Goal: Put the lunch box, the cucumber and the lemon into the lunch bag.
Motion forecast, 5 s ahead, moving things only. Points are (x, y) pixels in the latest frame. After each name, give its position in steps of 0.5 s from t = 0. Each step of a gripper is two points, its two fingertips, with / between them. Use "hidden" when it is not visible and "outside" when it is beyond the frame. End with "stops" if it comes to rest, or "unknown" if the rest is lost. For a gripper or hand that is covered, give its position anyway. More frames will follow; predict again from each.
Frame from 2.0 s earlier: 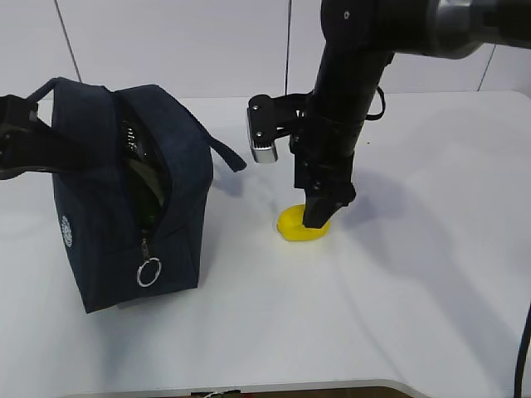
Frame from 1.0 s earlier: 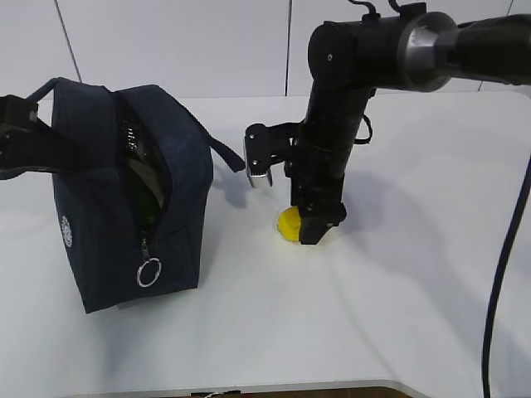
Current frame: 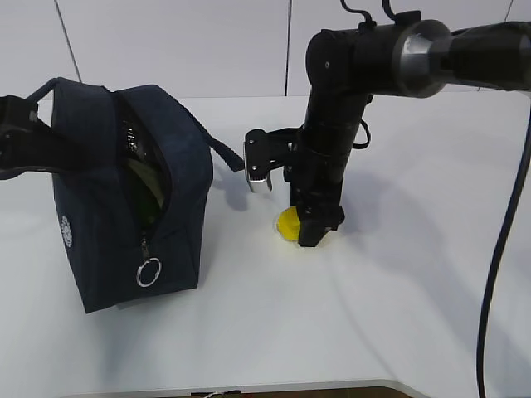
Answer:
yellow lemon: (303, 223) (302, 216) (300, 210) (303, 170) (277, 139) (207, 92) (161, 66) (153, 96) (144, 126) (159, 151) (166, 164)
navy blue lunch bag: (131, 193) (131, 193) (131, 193) (131, 193) (132, 192) (135, 189) stops
robot's left gripper: (100, 161)/(100, 161) (100, 161)/(100, 161) (100, 160)/(100, 160) (100, 160)/(100, 160) (101, 159)/(101, 159) (105, 153)/(105, 153) (109, 144)/(109, 144) (109, 144)/(109, 143) (109, 144)/(109, 143) (109, 144)/(109, 143) (107, 148)/(107, 148)
robot's right gripper: (327, 227)/(322, 198) (326, 222)/(322, 201) (324, 208)/(322, 187) (329, 169)/(330, 147) (315, 135)/(319, 113) (214, 73)/(229, 61) (183, 60)/(202, 56) (172, 111)/(189, 103) (163, 109)/(180, 98) (167, 121)/(186, 106) (186, 113)/(203, 92)

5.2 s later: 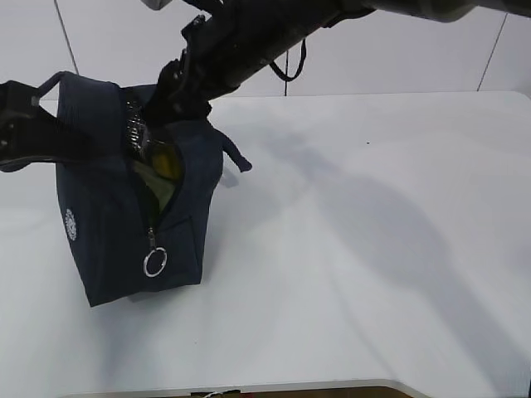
yellow lemon: (164, 162) (156, 163) (153, 163) (153, 163) (153, 163) (153, 163) (153, 163) (157, 161) (174, 158) (205, 160) (236, 167)
navy blue lunch bag: (136, 187) (132, 191) (130, 191) (130, 191) (129, 190) (129, 189) (129, 189) (132, 188) (154, 188) (191, 193) (221, 196)
robot's left gripper: (106, 149)/(106, 149) (101, 157)/(101, 157) (99, 153)/(99, 153) (98, 153)/(99, 153) (97, 149)/(97, 149) (97, 148)/(97, 148) (97, 147)/(97, 147) (96, 147)/(96, 147) (111, 138)/(111, 138) (177, 156)/(177, 156) (199, 162)/(199, 162)
robot's right gripper: (187, 95)/(206, 75) (242, 71)/(269, 70) (248, 70)/(273, 80) (234, 81)/(258, 96) (223, 91)/(246, 107) (213, 91)/(237, 106) (218, 95)/(230, 103) (224, 97)/(225, 98) (241, 84)/(242, 85) (263, 81)/(263, 81) (303, 106)/(304, 106)

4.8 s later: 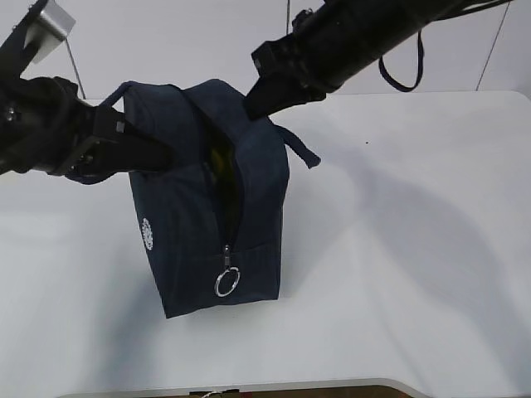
yellow lemon: (221, 162) hidden hidden (278, 157) (280, 161) hidden hidden hidden hidden hidden hidden
navy blue lunch bag: (210, 196) (236, 197) (265, 199) (267, 197) (270, 197) (270, 198) (272, 200) stops
robot's left gripper: (186, 161)/(186, 161) (235, 171)/(235, 171) (254, 181)/(254, 181) (248, 184)/(248, 184) (250, 186)/(250, 186) (253, 187)/(253, 187) (257, 194)/(257, 194) (262, 193)/(262, 193) stops
robot's right gripper: (282, 92)/(282, 92) (316, 101)/(316, 101) (329, 110)/(330, 109) (337, 95)/(337, 95) (340, 111)/(341, 111) (327, 112)/(329, 112) (314, 115)/(336, 114) (298, 88)/(324, 87) (299, 122)/(320, 107) (332, 172)/(346, 151) (325, 237)/(342, 217)

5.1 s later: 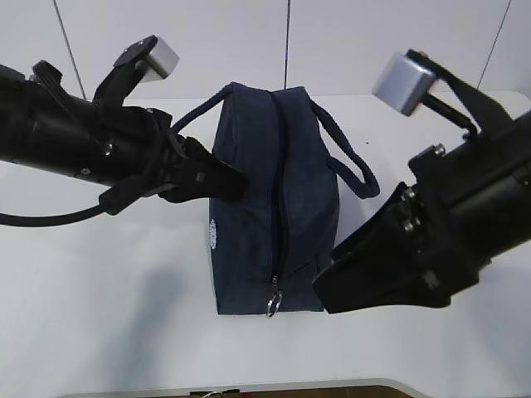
robot's right gripper: (328, 254)/(346, 232) (320, 310)/(338, 283) (317, 309)/(333, 272) (303, 305)/(318, 270) (292, 298)/(305, 265) (285, 291)/(297, 260) (281, 279)/(293, 249) (285, 278)/(298, 249) (290, 261)/(299, 242) (287, 261)/(300, 239) (282, 261)/(296, 238)

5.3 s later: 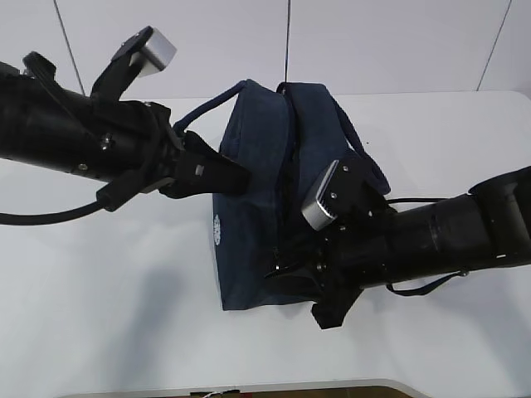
robot's right gripper: (287, 255)/(295, 242) (293, 254)/(304, 243) (295, 254)/(305, 244) (295, 250)/(297, 247) (293, 256)/(294, 256) (299, 266)/(299, 266) (306, 276)/(306, 275) (307, 273)/(307, 273) (307, 270)/(307, 270) (311, 267)/(311, 267) (315, 260)/(315, 260)

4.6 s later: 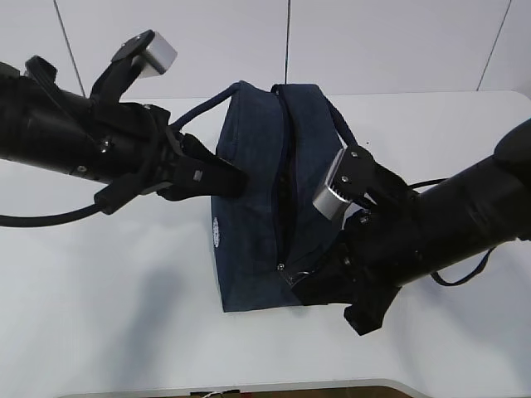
robot's right gripper: (312, 265)/(312, 265) (315, 261)/(316, 261) (316, 263)/(316, 262) (317, 264)/(317, 263) (320, 239)/(320, 238) (318, 223)/(318, 222) (319, 211)/(319, 210) (320, 177)/(320, 177) (319, 158)/(319, 157) (330, 149)/(330, 148) (331, 153)/(331, 153)

